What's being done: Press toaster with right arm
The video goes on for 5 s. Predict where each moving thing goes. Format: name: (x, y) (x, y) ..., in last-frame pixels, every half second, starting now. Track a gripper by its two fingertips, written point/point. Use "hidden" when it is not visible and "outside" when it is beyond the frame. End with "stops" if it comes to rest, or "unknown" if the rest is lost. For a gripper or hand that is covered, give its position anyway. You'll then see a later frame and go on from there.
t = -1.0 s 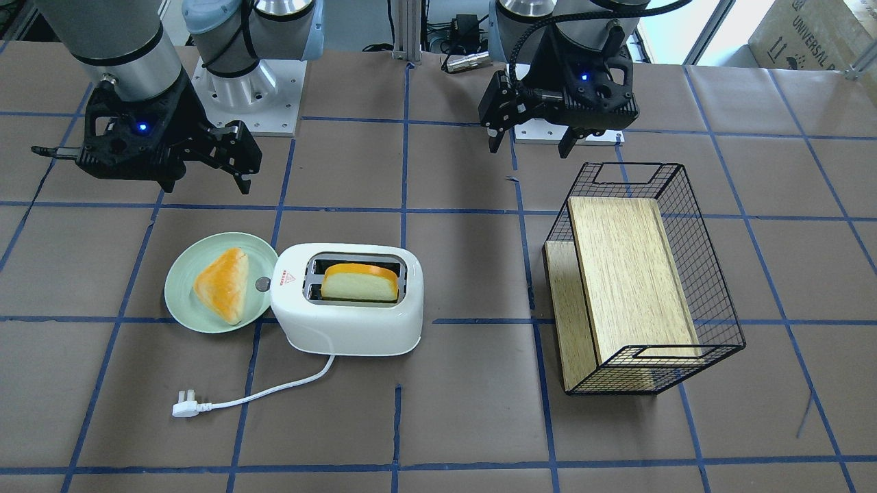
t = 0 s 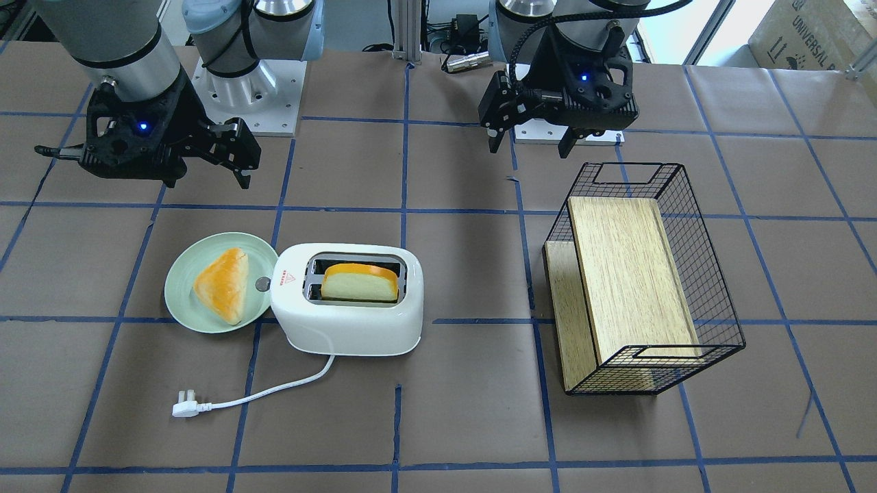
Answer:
left gripper: (171, 186)/(245, 188) (193, 195)/(231, 193) (210, 210)/(223, 206) (217, 238)/(227, 234) (225, 263)/(232, 260) (239, 273)/(245, 270) (250, 282)/(256, 279) (253, 285)/(259, 282) (256, 289)/(262, 286) (259, 293)/(265, 290) (260, 298)/(265, 295)

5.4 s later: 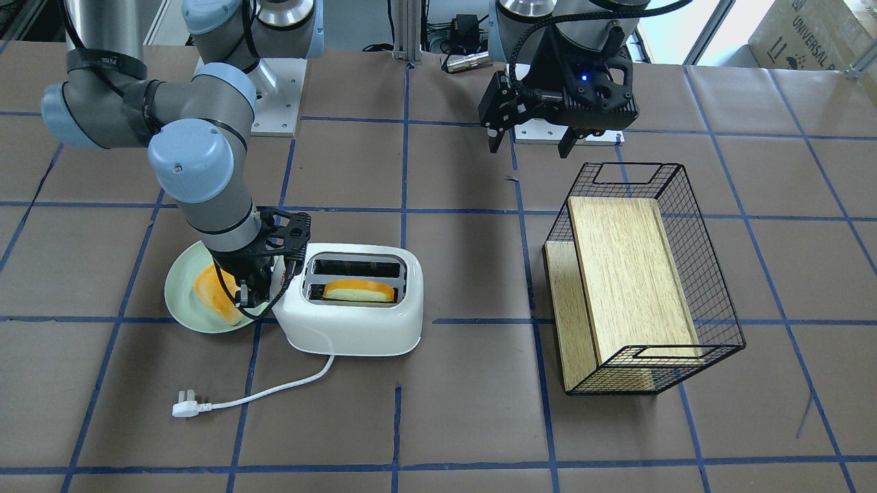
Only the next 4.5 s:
grey toaster lever: (265, 303) (265, 303) (265, 304) (265, 304) (264, 302) (264, 292) (263, 283) stops
left gripper: (260, 301)/(266, 299) (260, 302)/(266, 299) (260, 303)/(266, 300) (260, 303)/(266, 300) (259, 300)/(264, 297) (248, 280)/(254, 277) (238, 256)/(246, 253) (230, 222)/(243, 217) (215, 201)/(247, 195) (196, 190)/(258, 185)

